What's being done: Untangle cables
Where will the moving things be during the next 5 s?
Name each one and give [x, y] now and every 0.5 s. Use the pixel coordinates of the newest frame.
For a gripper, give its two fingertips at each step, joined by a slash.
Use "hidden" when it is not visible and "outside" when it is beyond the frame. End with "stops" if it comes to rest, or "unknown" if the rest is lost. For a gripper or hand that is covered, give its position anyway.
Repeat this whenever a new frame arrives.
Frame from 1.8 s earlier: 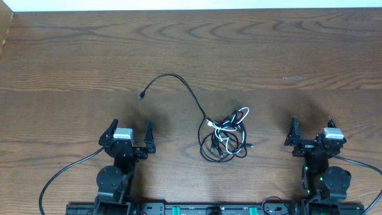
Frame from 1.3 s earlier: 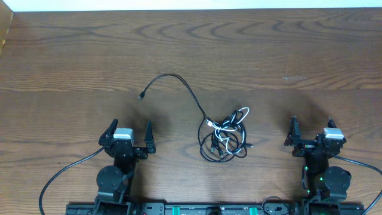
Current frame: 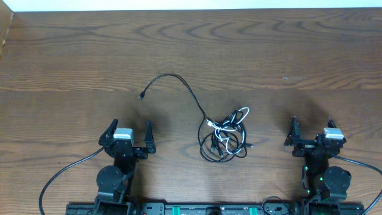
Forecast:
robot's left gripper: [118, 120]/[149, 123] [118, 120]/[149, 123] [118, 120]/[149, 123] [118, 120]/[149, 123] [118, 120]/[149, 123] [118, 120]/[149, 123] [118, 120]/[149, 123] [127, 123]/[157, 129] [137, 109]/[166, 118] [154, 104]/[182, 117] [171, 110]/[197, 127]

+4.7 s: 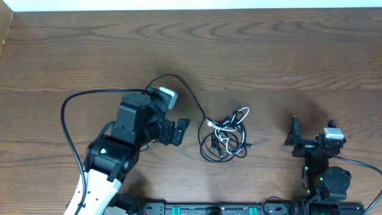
white cable: [230, 130] [230, 130] [230, 130] [230, 130] [230, 130] [231, 129] [234, 123] [240, 108] [242, 103] [229, 87] [223, 83]
long black cable: [208, 122] [208, 122] [208, 122] [208, 122] [208, 122] [207, 122] [211, 118] [220, 111] [224, 111] [216, 100] [212, 97]
short black cable: [230, 135] [230, 135] [230, 135] [230, 135] [230, 135] [229, 134] [232, 128] [242, 112] [244, 107] [233, 91] [226, 85]
robot's left gripper: [162, 107]/[188, 121] [174, 112]/[199, 130] [175, 113]/[200, 131] [193, 119]/[215, 138] [200, 118]/[220, 137] [212, 111]/[224, 135] [217, 120]/[219, 123] [224, 105]/[225, 107] [222, 98]/[223, 99] [210, 88]/[211, 89] [202, 89]/[204, 89]

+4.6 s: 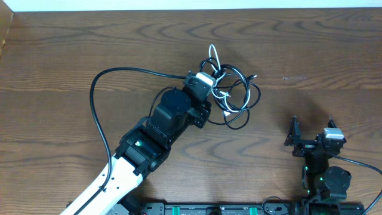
white cable: [226, 84] [222, 82] [217, 81] [215, 81] [215, 83] [223, 86] [236, 78] [244, 77] [245, 85] [249, 91] [251, 88]
long black cable: [214, 97] [211, 97] [209, 98] [208, 99] [208, 101] [214, 105] [222, 101] [229, 102] [231, 109] [235, 113] [237, 112]
short black cable: [230, 87] [226, 85] [222, 83] [219, 83] [220, 86] [226, 90] [239, 85] [245, 84] [249, 91] [256, 94] [258, 92]
robot's left gripper: [208, 87]/[209, 88] [201, 88]/[202, 89] [200, 89]/[202, 89] [200, 89]/[201, 90] [200, 90]/[201, 91] [203, 95]/[204, 96] [214, 76]/[215, 77] [226, 75]/[227, 76] [215, 86]/[217, 87] [186, 76]/[187, 77] [186, 81]/[187, 82]
robot's right gripper: [294, 118]/[327, 120] [294, 118]/[327, 120] [296, 118]/[330, 121] [300, 112]/[332, 114] [288, 108]/[320, 103] [258, 101]/[275, 77] [255, 91]/[262, 77] [242, 82]/[245, 78] [255, 85]/[255, 85] [269, 83]/[269, 83] [269, 81]/[269, 81]

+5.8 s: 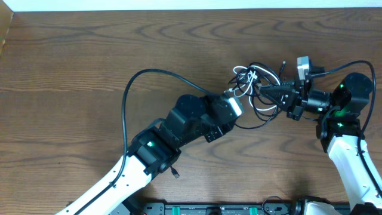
white cable: [254, 84] [253, 87] [252, 90] [253, 90] [253, 89] [253, 88] [253, 86] [252, 85] [248, 94] [245, 94] [245, 88]
long black cable: [240, 109] [241, 111] [242, 113] [242, 113] [242, 113] [242, 112] [242, 111] [241, 110] [237, 112] [232, 112] [228, 111]
short black cable: [260, 88] [260, 91] [261, 94] [260, 93] [260, 92] [260, 91] [260, 90] [258, 90] [251, 93] [244, 93] [239, 89]
robot's left gripper: [230, 98]/[240, 116] [230, 82]/[245, 110] [227, 76]/[244, 103] [238, 90]/[251, 118] [238, 89]/[249, 108] [238, 88]/[245, 99] [236, 87]/[237, 89] [231, 81]/[232, 82] [223, 77]/[224, 78] [204, 71]/[206, 72] [189, 68]/[191, 69]

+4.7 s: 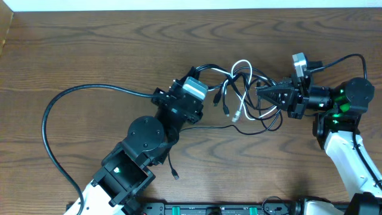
white cable: [244, 92] [241, 85] [201, 84] [204, 92] [223, 101] [240, 103] [243, 97] [241, 94] [234, 91] [207, 77] [200, 75]
long black cable: [229, 112] [225, 110] [193, 109] [196, 114] [207, 119] [217, 123] [219, 120] [218, 119] [213, 114] [191, 105] [189, 104]
short black cable: [241, 91] [234, 87] [199, 90] [203, 98] [220, 105] [234, 109] [235, 104] [234, 102] [227, 96] [200, 87] [198, 88]
robot's left gripper: [195, 69]/[197, 69] [186, 68]/[188, 68] [180, 68]/[182, 68] [180, 68]/[182, 69] [208, 76]/[209, 77] [232, 80]/[233, 81] [240, 80]/[241, 82] [238, 78]/[239, 79] [218, 64]/[220, 65] [181, 57]/[183, 57] [189, 56]/[190, 56]
robot's right gripper: [258, 93]/[258, 93] [265, 87]/[265, 86] [267, 86]/[267, 79] [266, 87]/[268, 78] [265, 90]/[267, 77] [256, 95]/[259, 78] [254, 95]/[257, 78] [255, 90]/[256, 86] [256, 89]/[256, 89] [273, 84]/[273, 84] [262, 83]/[273, 80]

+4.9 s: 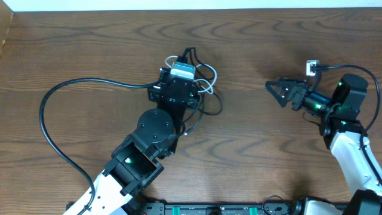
white cable: [198, 75] [209, 76] [224, 80] [247, 96] [247, 105] [238, 102] [222, 100] [216, 107] [215, 113] [229, 112] [239, 112]
long black cable: [187, 105] [197, 104] [207, 106] [210, 111] [181, 104] [150, 108] [141, 108] [151, 109] [164, 112] [192, 117] [207, 118]
short black cable: [195, 88] [209, 86] [223, 86] [224, 86] [176, 76] [144, 87] [133, 88] [149, 89] [172, 94] [209, 98] [226, 97]
robot's left gripper: [185, 57]/[187, 58] [201, 52]/[203, 53] [217, 58]/[219, 59] [199, 56]/[200, 57] [112, 56]/[114, 56] [91, 62]/[93, 62] [93, 64]/[95, 63] [122, 59]/[124, 58] [167, 59]/[168, 59] [213, 69]/[214, 70] [215, 72]/[216, 73]
robot's right gripper: [266, 84]/[277, 81] [242, 79]/[252, 75] [241, 81]/[258, 90] [288, 99]/[309, 117] [301, 103]/[321, 122] [301, 103]/[321, 122] [274, 91]/[299, 99] [243, 112]/[260, 98] [240, 111]/[255, 91] [247, 93]/[268, 82] [249, 91]/[265, 85]

